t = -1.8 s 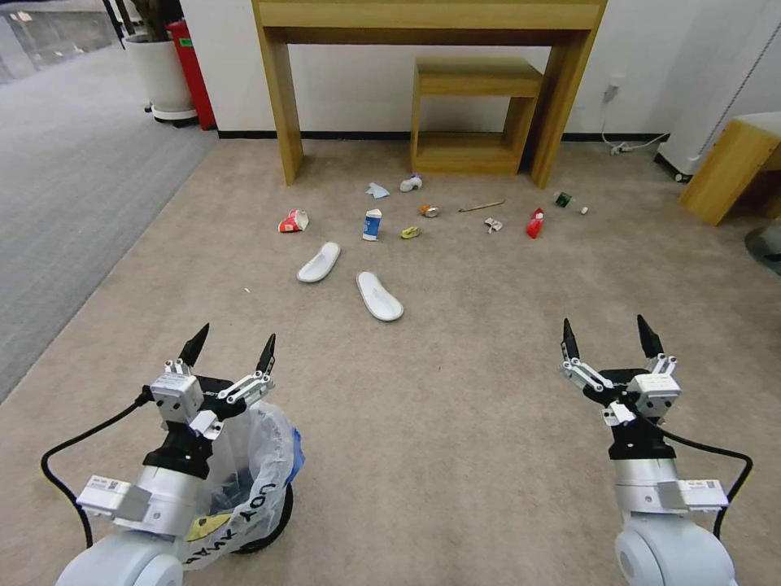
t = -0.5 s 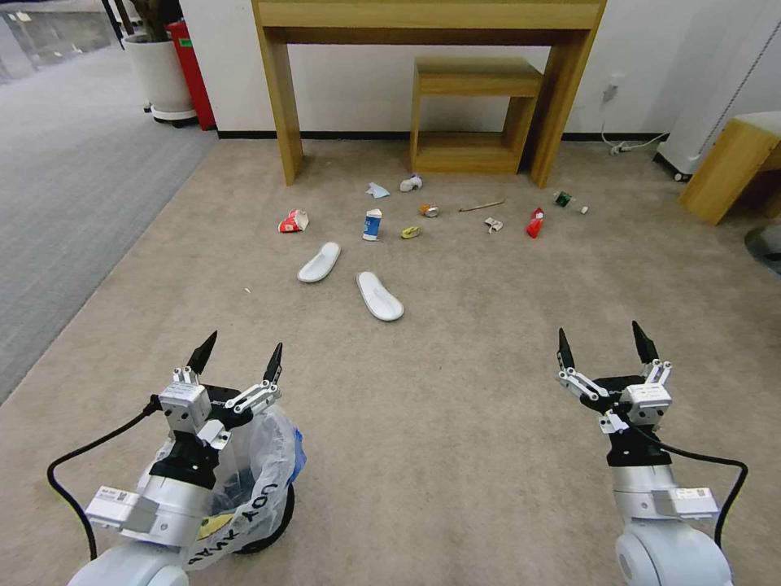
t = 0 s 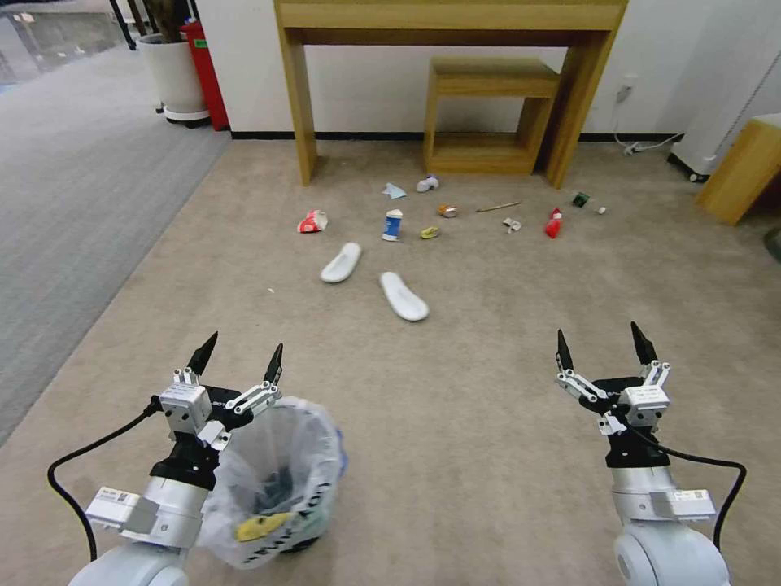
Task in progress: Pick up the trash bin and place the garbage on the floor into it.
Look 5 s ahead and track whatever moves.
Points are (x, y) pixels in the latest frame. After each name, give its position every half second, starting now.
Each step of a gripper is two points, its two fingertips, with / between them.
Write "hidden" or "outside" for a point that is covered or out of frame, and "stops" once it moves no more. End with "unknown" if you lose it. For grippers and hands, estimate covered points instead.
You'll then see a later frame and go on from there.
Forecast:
trash bin with plastic liner: (271, 482) (316, 482) (352, 482) stops
white slipper: (404, 297) (428, 297) (449, 297) stops
white slipper: (340, 262) (364, 263) (382, 264) stops
robot's left gripper: (219, 341)/(283, 351) (219, 340)/(281, 349) (224, 376)/(279, 374) (234, 431)/(288, 419) (241, 441)/(297, 434) (248, 472)/(300, 463) (255, 474)/(306, 465) (256, 455)/(309, 454) (248, 478)/(301, 476) (272, 478)/(324, 471) (276, 462)/(326, 456)
robot's right gripper: (633, 327)/(560, 335) (631, 331)/(558, 338) (630, 334)/(558, 342) (627, 337)/(556, 345) (624, 331)/(555, 343) (614, 342)/(548, 352) (612, 348)/(546, 357) (600, 352)/(537, 361) (602, 359)/(539, 367) (592, 361)/(530, 369) (594, 364)/(531, 372)

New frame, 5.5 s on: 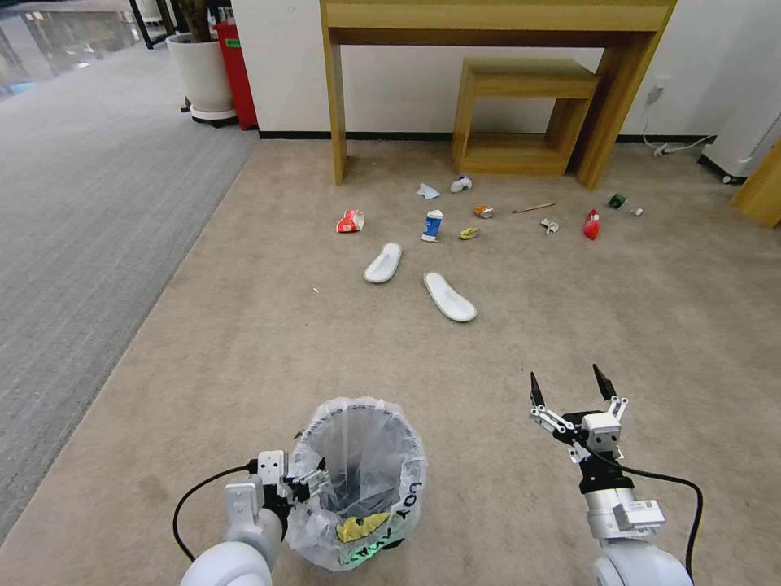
trash bin with plastic liner: (354, 482) (354, 483) (354, 484) (350, 488) (346, 493) (348, 496) (347, 456) (346, 415) (348, 407) (338, 420) (328, 434)
robot's left gripper: (276, 465)/(325, 461) (248, 476)/(299, 476) (270, 489)/(320, 489) (274, 493)/(312, 494) (285, 495)/(292, 496) (289, 494)/(291, 494) (293, 439)/(295, 439) (294, 391)/(296, 390) (294, 391)/(295, 390) (286, 399)/(287, 399) (272, 415)/(274, 415)
robot's right gripper: (594, 369)/(532, 377) (591, 370)/(530, 378) (590, 368)/(530, 375) (597, 369)/(536, 377) (599, 371)/(537, 378) (600, 370)/(537, 378) (596, 375)/(532, 382) (603, 368)/(537, 373) (605, 358)/(540, 359) (613, 356)/(545, 358) (600, 359)/(533, 364)

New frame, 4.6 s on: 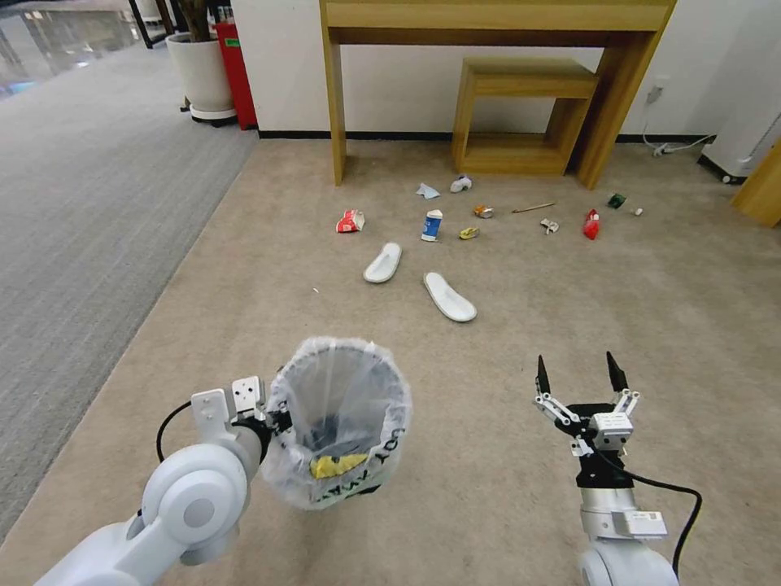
trash bin with plastic liner: (336, 422) (326, 437) (320, 439) (317, 444) (315, 452) (313, 457) (306, 457) (295, 460) (294, 466) (301, 482) (287, 474)
white slipper: (450, 298) (453, 311) (464, 364) (469, 386) (471, 401) (480, 456) (489, 503) (491, 508) (492, 521) (495, 530) (495, 531)
white slipper: (383, 264) (383, 275) (385, 316) (385, 334) (384, 345) (382, 387) (384, 421) (384, 425) (383, 435) (382, 441) (382, 442)
robot's left gripper: (282, 406)/(284, 406) (270, 419)/(272, 419) (260, 429)/(261, 429) (260, 432)/(261, 432) (257, 441)/(258, 440) (257, 441)/(258, 441) (248, 445)/(249, 445) (234, 450)/(235, 449) (234, 457)/(235, 457) (240, 470)/(241, 470) (226, 462)/(227, 462)
robot's right gripper: (608, 357)/(540, 360) (597, 360)/(531, 365) (594, 359)/(528, 366) (595, 358)/(528, 366) (587, 365)/(521, 374) (584, 365)/(518, 375) (583, 357)/(518, 369) (595, 351)/(530, 361) (581, 361)/(518, 374) (592, 416)/(535, 425) (593, 498)/(540, 512)

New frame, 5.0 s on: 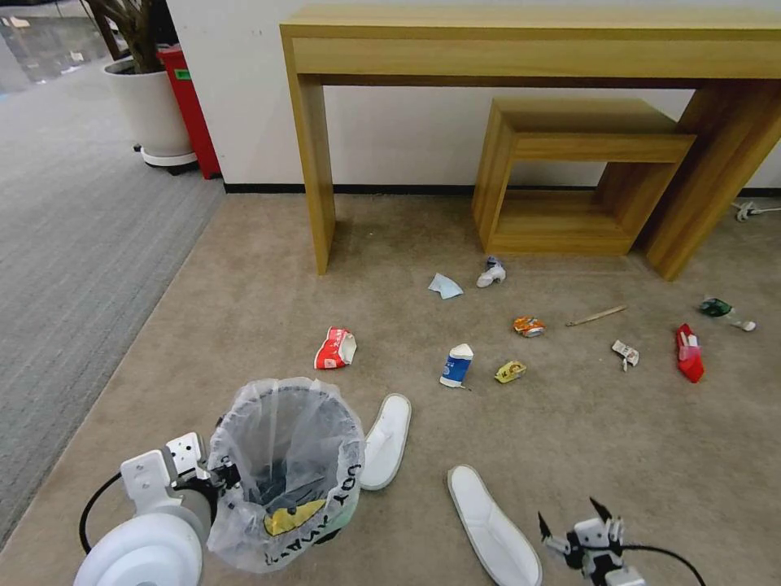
trash bin with plastic liner: (287, 474) (284, 477) (271, 476) (271, 480) (272, 483) (272, 485) (273, 485) (274, 487) (273, 489) (275, 494) (283, 501)
white slipper: (495, 531) (495, 531) (495, 531) (495, 531) (495, 531) (495, 531) (495, 532) (494, 533) (492, 530) (490, 500) (470, 414)
robot's left gripper: (226, 462)/(227, 462) (223, 468)/(224, 467) (209, 467)/(210, 467) (208, 471)/(209, 471) (209, 474)/(210, 473) (209, 475)/(210, 474) (209, 476)/(210, 476) (211, 477)/(212, 476) (209, 479)/(210, 478) (210, 485)/(211, 484) (220, 495)/(221, 495)
robot's right gripper: (593, 498)/(540, 512) (574, 513)/(525, 530) (556, 514)/(511, 535) (545, 525)/(499, 542) (534, 536)/(489, 551) (532, 526)/(486, 541) (529, 531)/(484, 545) (519, 534)/(485, 545) (504, 538)/(495, 541) (494, 500)/(494, 500) (485, 420)/(485, 420)

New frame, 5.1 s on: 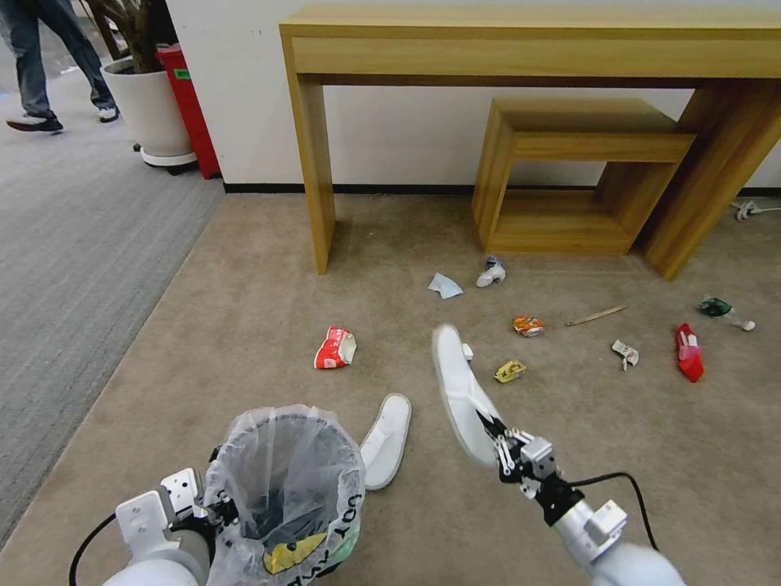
trash bin with plastic liner: (284, 503) (287, 502) (290, 500) (293, 497) (292, 496) (288, 494) (281, 490) (266, 482) (246, 474) (225, 466) (228, 472)
white slipper: (466, 397) (426, 404) (389, 408) (356, 406) (310, 409) (292, 437) (276, 461) (264, 464) (247, 456) (227, 449) (230, 455)
robot's left gripper: (221, 496)/(222, 495) (225, 497)/(226, 497) (230, 493)/(231, 493) (232, 490)/(233, 490) (230, 490)/(231, 489) (225, 486)/(226, 485) (222, 486)/(223, 485) (205, 472)/(206, 471) (179, 465)/(180, 464) (159, 460)/(160, 460) (166, 469)/(166, 468)
robot's right gripper: (478, 412)/(478, 412) (459, 405)/(459, 405) (409, 429)/(409, 429) (370, 421)/(370, 421) (323, 427)/(323, 427) (316, 438)/(313, 442) (328, 418)/(305, 446) (448, 327)/(408, 332) (463, 344)/(421, 345) (413, 375)/(370, 372) (407, 411)/(364, 407)

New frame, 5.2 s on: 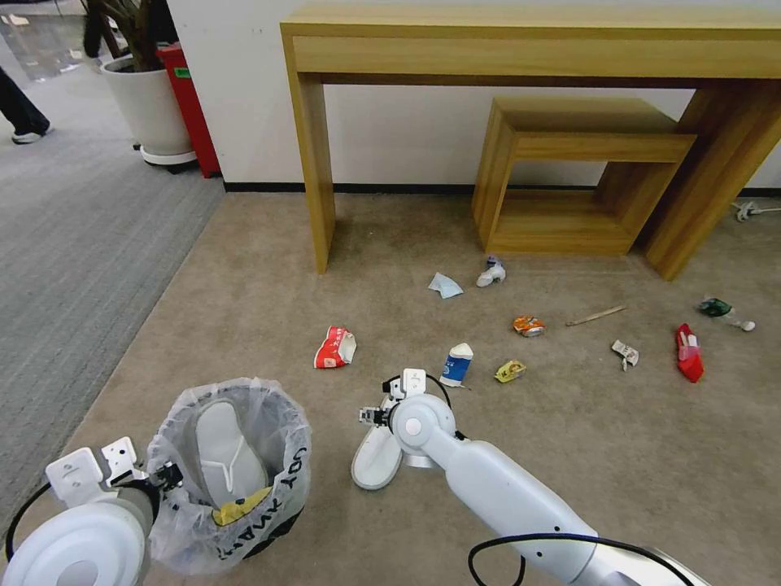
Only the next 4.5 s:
trash bin with plastic liner: (229, 475) (236, 481) (240, 483) (244, 484) (245, 484) (246, 483) (251, 485) (256, 487) stops
white slipper: (231, 458) (237, 463) (241, 465) (244, 467) (245, 467) (248, 465) (252, 467) (258, 470) stops
white slipper: (382, 442) (382, 442) (382, 442) (382, 442) (382, 442) (381, 442) (378, 409) (336, 331) (284, 306) (282, 350)
robot's left gripper: (166, 471)/(167, 470) (174, 477)/(175, 476) (178, 478)/(179, 477) (181, 482)/(182, 481) (185, 483)/(186, 482) (185, 478)/(186, 478) (191, 481)/(192, 480) (198, 482)/(199, 481) (200, 480)/(200, 480) (197, 473)/(198, 473)
robot's right gripper: (410, 417)/(367, 415) (412, 438)/(370, 439) (406, 443)/(365, 443) (395, 446)/(355, 446) (392, 448)/(359, 448) (387, 446)/(376, 445) (386, 436)/(386, 436) (340, 298)/(340, 298) (275, 349)/(275, 349) (286, 381)/(286, 381)

